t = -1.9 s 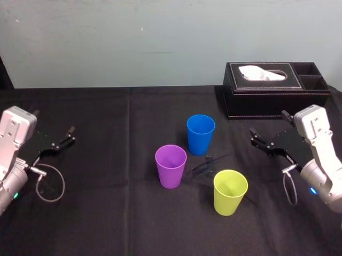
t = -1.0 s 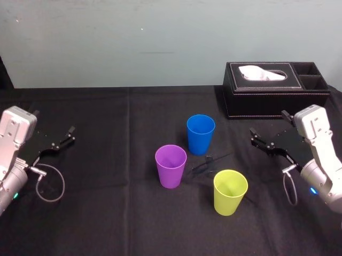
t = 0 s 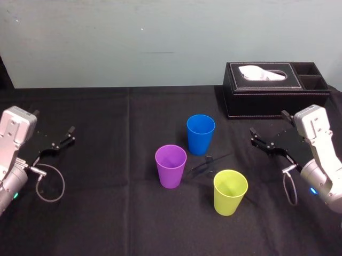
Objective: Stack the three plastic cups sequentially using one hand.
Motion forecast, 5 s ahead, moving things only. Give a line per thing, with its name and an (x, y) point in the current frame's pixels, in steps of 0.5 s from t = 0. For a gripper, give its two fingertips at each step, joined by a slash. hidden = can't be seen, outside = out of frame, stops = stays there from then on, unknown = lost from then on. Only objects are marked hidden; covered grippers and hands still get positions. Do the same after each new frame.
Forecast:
robot's right gripper: (251, 127)/(280, 112) (259, 124)/(289, 108) (271, 133)/(299, 116) (266, 162)/(290, 138) (258, 185)/(279, 159) (247, 204)/(267, 176) (241, 211)/(260, 184) (235, 212)/(254, 186) (232, 210)/(250, 185) (224, 207)/(243, 181) (220, 201)/(239, 176)

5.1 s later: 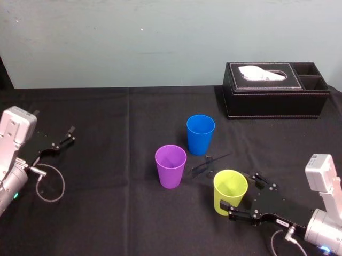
lime green plastic cup: (230, 192) (230, 192) (230, 191) (232, 186) (235, 169) (234, 140) (223, 121) (216, 115) (208, 109) (206, 107) (206, 107)
robot's right gripper: (219, 200)/(238, 175) (215, 198)/(234, 173) (217, 195)/(231, 176) (217, 194)/(231, 176) (223, 173)/(239, 155) (222, 138)/(240, 121) (207, 123)/(225, 106) (197, 114)/(215, 98) (193, 108)/(211, 94) stops

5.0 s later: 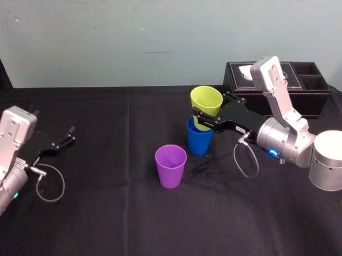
lime green plastic cup: (206, 107) (205, 110) (203, 115) (203, 117) (200, 130) stops
robot's right gripper: (193, 107)/(210, 93) (192, 110)/(209, 97) (191, 114)/(208, 101) (190, 114)/(208, 100) (188, 116)/(211, 98) (192, 115)/(215, 97) (202, 136)/(224, 115) (197, 167)/(217, 142) (190, 179)/(209, 155) (181, 185)/(200, 160) (176, 182)/(195, 157)

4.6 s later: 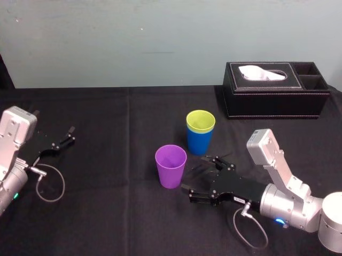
purple plastic cup: (171, 166) (171, 166) (171, 166) (171, 165) (170, 165) (169, 165) (168, 165) (171, 161) (183, 142) (196, 122) (204, 109)
robot's right gripper: (180, 185)/(199, 160) (175, 181)/(193, 157) (168, 179)/(186, 155) (160, 178)/(179, 155) (157, 176)/(176, 153) (156, 174)/(175, 151) (158, 171)/(172, 154) (160, 170)/(174, 153) (175, 151)/(191, 135) (189, 125)/(206, 109) (192, 111)/(209, 98)

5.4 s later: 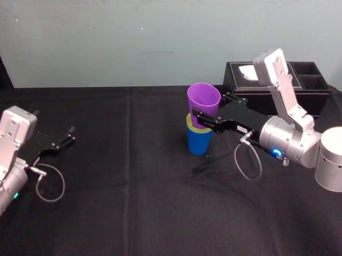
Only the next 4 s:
purple plastic cup: (204, 105) (205, 103) (203, 107) (202, 111) (202, 116) (201, 125) stops
robot's right gripper: (192, 107)/(210, 94) (194, 105)/(212, 93) (194, 107)/(212, 95) (191, 113)/(208, 102) (190, 114)/(209, 102) (188, 116)/(212, 100) (192, 114)/(216, 98) (221, 121)/(246, 105) (244, 134)/(270, 119)

